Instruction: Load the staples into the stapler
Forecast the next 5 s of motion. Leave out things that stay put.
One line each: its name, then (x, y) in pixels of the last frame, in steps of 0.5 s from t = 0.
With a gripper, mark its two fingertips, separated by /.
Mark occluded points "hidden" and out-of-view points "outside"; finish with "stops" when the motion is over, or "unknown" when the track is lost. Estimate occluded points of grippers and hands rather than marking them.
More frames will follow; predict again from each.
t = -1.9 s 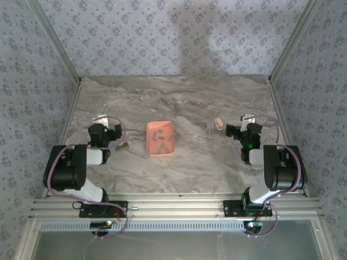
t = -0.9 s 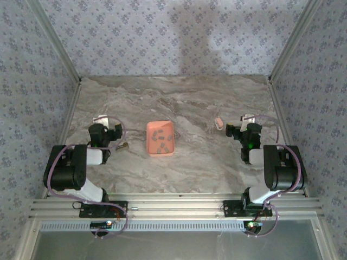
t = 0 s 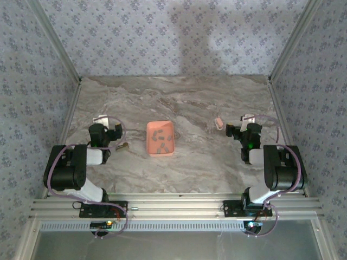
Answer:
pink and white stapler: (219, 123) (219, 123) (219, 123) (219, 123) (219, 123) (207, 129) (189, 137) (178, 143) (176, 145) (176, 144) (179, 138)
robot's left gripper: (99, 126)/(117, 124) (101, 124)/(118, 123) (111, 108)/(127, 109) (118, 115)/(132, 115) (119, 116)/(133, 116) (127, 116)/(140, 118) (155, 126)/(161, 137) (169, 139)/(171, 153) (173, 141)/(174, 151) (174, 141)/(175, 147) (175, 136)/(176, 141)
robot's right gripper: (231, 124)/(249, 125) (230, 124)/(248, 124) (218, 110)/(235, 109) (215, 124)/(226, 122) (215, 125)/(223, 124) (217, 127)/(220, 126) (192, 137)/(193, 133) (180, 147)/(180, 143) (178, 147)/(178, 143) (178, 149)/(178, 138) (188, 145)/(191, 132)

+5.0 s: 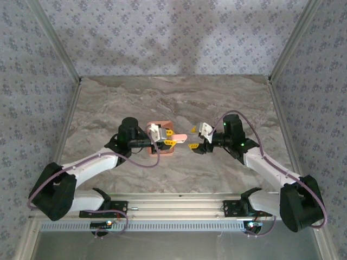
robot's left gripper: (175, 136)/(176, 141) (178, 134)/(178, 139) (178, 134)/(179, 140) (178, 134)/(179, 140) (178, 134)/(178, 140) (177, 133)/(178, 141) (174, 132)/(176, 144) (182, 137)/(182, 149) (182, 138)/(182, 147) (183, 138)/(183, 144) (184, 137)/(184, 143)
robot's right gripper: (188, 145)/(191, 132) (188, 145)/(190, 133) (185, 146)/(186, 134) (183, 143)/(183, 135) (182, 141)/(183, 136) (183, 141)/(184, 136) (187, 142)/(188, 138) (184, 145)/(185, 141) stops

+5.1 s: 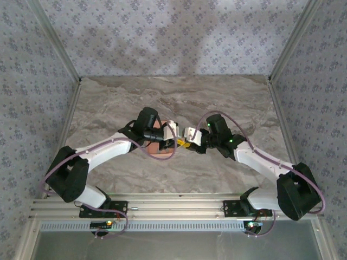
robot's left gripper: (184, 138)/(184, 142) (183, 136)/(183, 141) (181, 133)/(181, 137) (179, 133)/(179, 138) stops
robot's right gripper: (184, 144)/(185, 140) (184, 143)/(185, 139) (183, 141)/(184, 137) (187, 144)/(190, 133) (185, 141)/(189, 134) (183, 139)/(187, 136) (184, 143)/(189, 142) (181, 144)/(185, 143) (187, 139)/(191, 138) (187, 138)/(189, 138) (185, 137)/(187, 137)

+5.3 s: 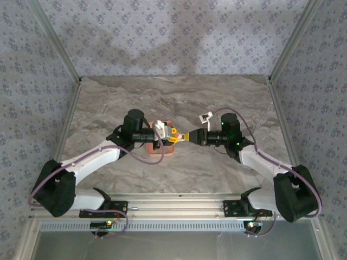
pink and white stapler: (180, 137) (181, 137) (184, 139) (187, 144) (186, 146) (186, 145) (186, 145) (185, 143) stops
robot's left gripper: (178, 135)/(179, 139) (178, 134)/(179, 139) (175, 130)/(177, 143) (178, 136)/(179, 147) (183, 142)/(183, 152) (186, 142)/(186, 150) (186, 143)/(186, 147) (181, 140)/(182, 144) stops
robot's right gripper: (184, 137)/(185, 138) (184, 137)/(184, 137) (192, 138)/(192, 138) (194, 143)/(194, 143) (192, 145)/(192, 145) (192, 145)/(192, 145) (193, 145)/(193, 145) (196, 144)/(196, 144) (195, 143)/(199, 145) (190, 140)/(195, 137) (187, 143)/(192, 141)

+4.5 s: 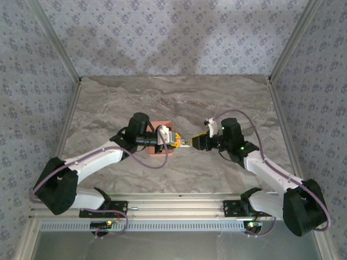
pink and white stapler: (183, 143) (183, 144) (183, 143) (183, 143) (184, 143) (185, 142) (185, 143) (184, 145) (187, 142) (190, 140) (196, 140)
robot's left gripper: (180, 139)/(180, 143) (180, 140)/(180, 144) (180, 139)/(180, 143) (180, 139)/(181, 143) (180, 139)/(181, 143) (181, 138)/(181, 142) (182, 139)/(182, 143) (182, 141)/(182, 145) (183, 141)/(182, 145) (178, 127)/(182, 142) (160, 128)/(171, 140)
robot's right gripper: (190, 140)/(195, 137) (187, 143)/(192, 141) (187, 142)/(190, 141) (188, 142)/(193, 139) (191, 142)/(198, 134) (187, 150)/(192, 139) (184, 152)/(188, 139) (181, 151)/(183, 140) (182, 147)/(183, 143) (188, 141)/(190, 138) (192, 140)/(195, 138)

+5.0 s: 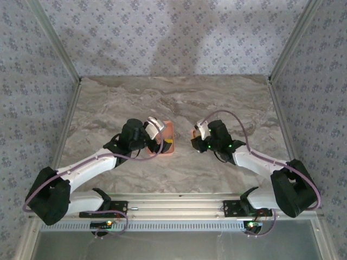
pink and white stapler: (196, 140) (203, 131) (202, 133) (198, 133) (194, 133) stops
robot's left gripper: (160, 128)/(171, 140) (146, 122)/(161, 129) (132, 129)/(148, 129) (127, 135)/(144, 134) (122, 139)/(139, 136) (119, 144)/(133, 135) (110, 157)/(120, 141) (112, 162)/(117, 146) (119, 151)/(122, 138) (122, 151)/(124, 142) (123, 149)/(124, 144)
robot's right gripper: (192, 140)/(195, 138) (201, 125)/(205, 125) (203, 130)/(207, 130) (194, 129)/(197, 129) (191, 131)/(198, 132) (191, 121)/(203, 123) (196, 124)/(208, 127) (199, 125)/(210, 127) (201, 125)/(213, 128) (205, 125)/(216, 128) (206, 124)/(216, 127)

